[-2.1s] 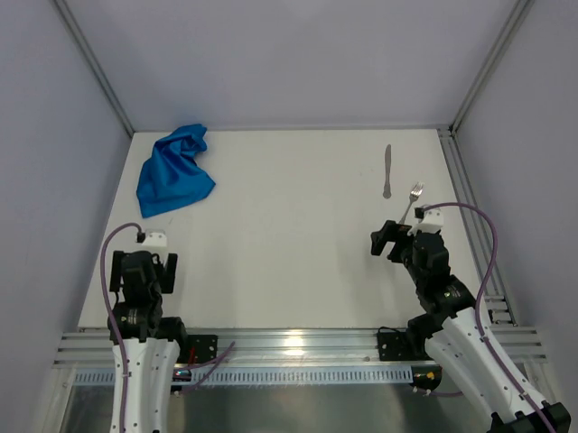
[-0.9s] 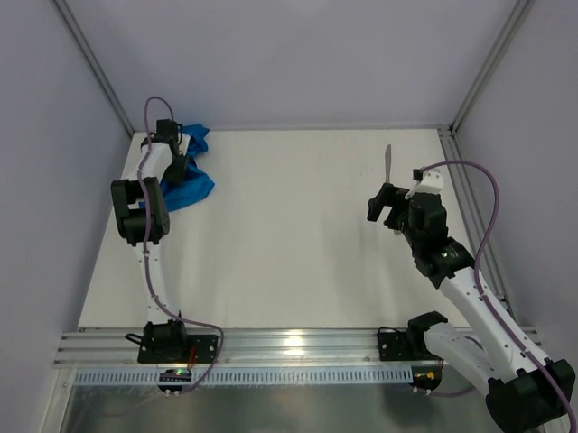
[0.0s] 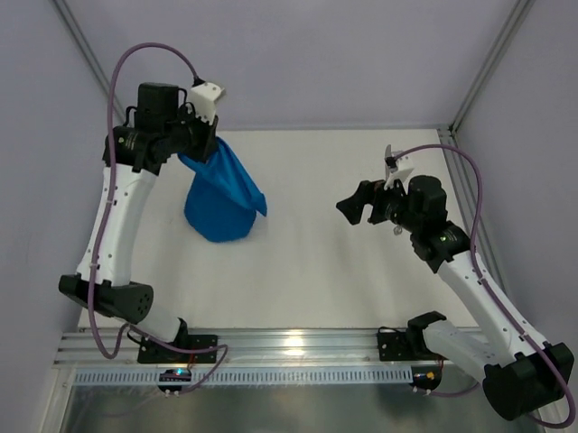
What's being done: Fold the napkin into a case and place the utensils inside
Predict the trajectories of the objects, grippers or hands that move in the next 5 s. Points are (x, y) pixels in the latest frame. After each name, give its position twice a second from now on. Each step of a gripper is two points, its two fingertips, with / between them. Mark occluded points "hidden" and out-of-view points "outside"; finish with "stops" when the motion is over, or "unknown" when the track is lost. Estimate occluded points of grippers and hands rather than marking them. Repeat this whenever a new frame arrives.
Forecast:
blue cloth napkin: (222, 193) (217, 183) (206, 199) (230, 220) (228, 219) (227, 215) (226, 211) (233, 217) (228, 210) (231, 204) (251, 204)
robot's left gripper: (219, 148)/(219, 148) (170, 133)/(170, 133) (245, 181)/(250, 188) (260, 194)/(276, 217) (151, 229)/(174, 230) (152, 234)/(176, 233) (155, 234)/(178, 234) (177, 237)/(195, 241) (217, 231)/(231, 252) (213, 225)/(224, 243) (207, 221)/(213, 229)
robot's right gripper: (339, 204)/(364, 198) (335, 203)/(357, 194) (338, 199)/(362, 194) (339, 211)/(363, 211) (257, 261)/(267, 249) (247, 279)/(255, 265) (253, 267)/(253, 267) (267, 252)/(267, 252) (289, 221)/(289, 221) (296, 203)/(296, 203) (325, 183)/(325, 183)

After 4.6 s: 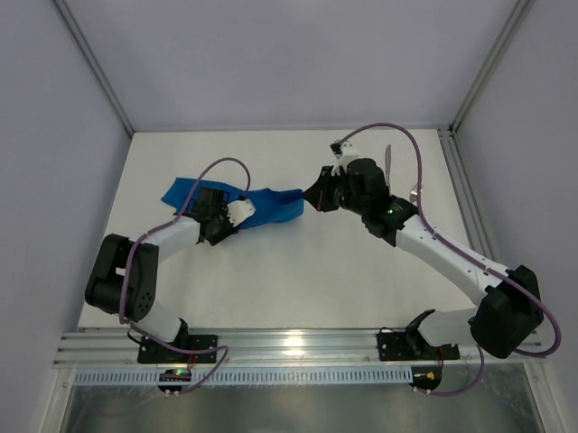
blue cloth napkin: (233, 203) (259, 204) (273, 202) (278, 197) (260, 210) (202, 264) (193, 279) (194, 282) (195, 283) (235, 269) (267, 262)
robot's left gripper: (212, 225)/(219, 236) (207, 222)/(212, 229) (217, 217)/(217, 217) (208, 200)/(208, 200) (170, 176)/(170, 176) (173, 195)/(173, 195) (169, 218)/(169, 218) (151, 230)/(151, 230) (145, 236)/(145, 236) (145, 247)/(145, 247) (195, 244)/(195, 244)
robot's right gripper: (304, 195)/(304, 195) (329, 184)/(329, 184) (332, 185)/(332, 185) (354, 166)/(354, 166) (394, 127)/(394, 127) (336, 170)/(341, 168) (271, 225)/(284, 219) (236, 295)/(247, 281) (235, 292)/(239, 287) (241, 282)/(241, 282) (329, 241)/(332, 241)

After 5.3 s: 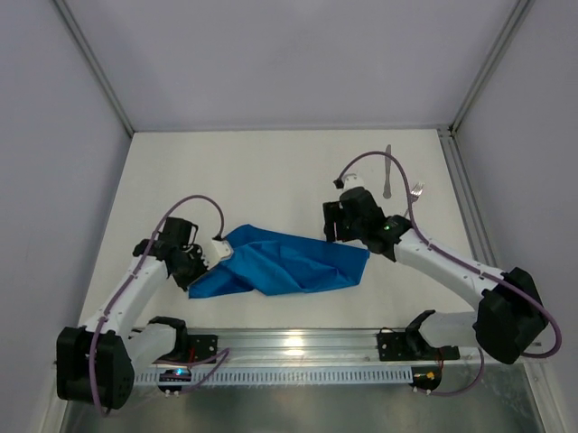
blue cloth napkin: (278, 264) (274, 268) (273, 270) (275, 269) (272, 258) (264, 186) (272, 118) (292, 185) (297, 196) stops
robot's left gripper: (196, 282)/(196, 282) (187, 294)/(187, 294) (188, 294)/(188, 294) (187, 292)/(187, 292) (186, 290)/(186, 290) (178, 237)/(178, 237) (175, 95)/(175, 95) (212, 244)/(212, 244) (214, 243)/(214, 243) (214, 252)/(214, 252) (214, 252)/(214, 252)
robot's right gripper: (325, 231)/(345, 226) (240, 237)/(255, 228) (243, 246)/(256, 237) (254, 250)/(270, 240) (261, 255)/(261, 255) (254, 179)/(254, 179) (292, 65)/(292, 65) (327, 242)/(334, 239) (340, 201)/(358, 202) (343, 234)/(360, 233) (345, 229)/(345, 229)

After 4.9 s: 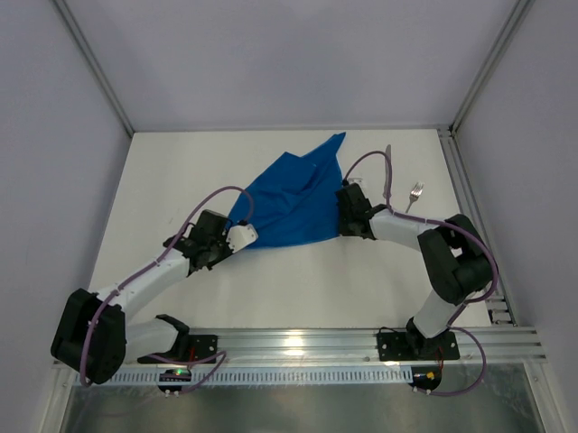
blue cloth napkin: (296, 199) (289, 196) (295, 216) (284, 178) (273, 107) (278, 148) (278, 204) (271, 242) (271, 228) (273, 223) (271, 220)
robot's left gripper: (214, 253)/(214, 253) (203, 213)/(203, 213) (159, 180)/(159, 180) (178, 121)/(178, 121) (175, 66)/(175, 66) (191, 139)/(191, 139) (198, 251)/(198, 251) (193, 268)/(193, 268) (198, 217)/(198, 217) (202, 211)/(202, 211) (202, 204)/(202, 204)
robot's right gripper: (345, 230)/(345, 230) (358, 196)/(358, 196) (404, 155)/(404, 155) (361, 82)/(361, 82) (362, 50)/(362, 50) (364, 146)/(364, 146) (357, 247)/(357, 247) (351, 260)/(351, 260) (341, 211)/(341, 211) (336, 192)/(336, 192) (338, 174)/(352, 175)

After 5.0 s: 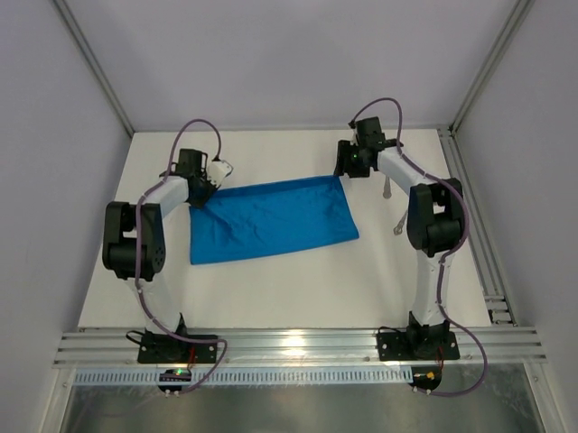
robot's left gripper: (202, 204)/(202, 204) (203, 205)/(203, 205) (204, 203)/(204, 203) (204, 202)/(204, 202) (204, 200)/(204, 200) (205, 193)/(205, 193) (205, 194)/(205, 194) (205, 194)/(205, 194) (198, 187)/(209, 194) (203, 202)/(210, 206) (205, 247)/(209, 250)
robot's right gripper: (336, 176)/(350, 177) (339, 182)/(347, 182) (335, 184)/(341, 184) (336, 184)/(338, 184) (336, 181)/(336, 181) (339, 168)/(339, 168) (338, 173)/(338, 173) (337, 169)/(337, 169) (337, 166)/(346, 169) (352, 189)/(364, 191) (353, 224)/(356, 225)

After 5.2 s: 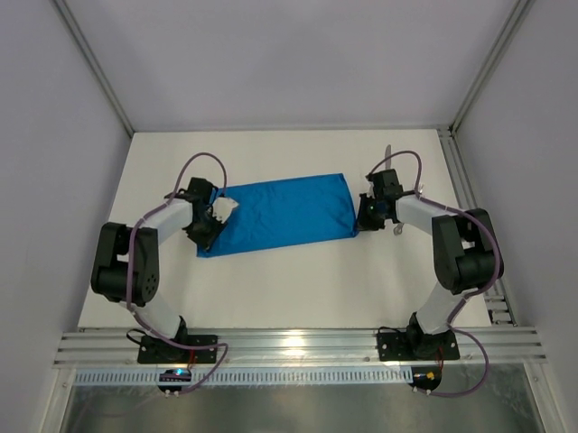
robot's left gripper: (204, 247)/(209, 250) (204, 231)/(210, 236) (213, 251)/(214, 252) (211, 250)/(212, 251) (211, 250)/(212, 251) (219, 225)/(224, 229) (212, 242)/(214, 244) (205, 253)/(208, 254) stops
robot's right gripper: (355, 229)/(356, 229) (364, 236)/(378, 238) (320, 237)/(320, 237) (341, 242)/(341, 242) (370, 246)/(370, 246) (368, 219)/(368, 219) (268, 230)/(268, 230) (266, 250)/(266, 250) (300, 250)/(300, 250) (360, 251)/(360, 251) (369, 247)/(376, 251)

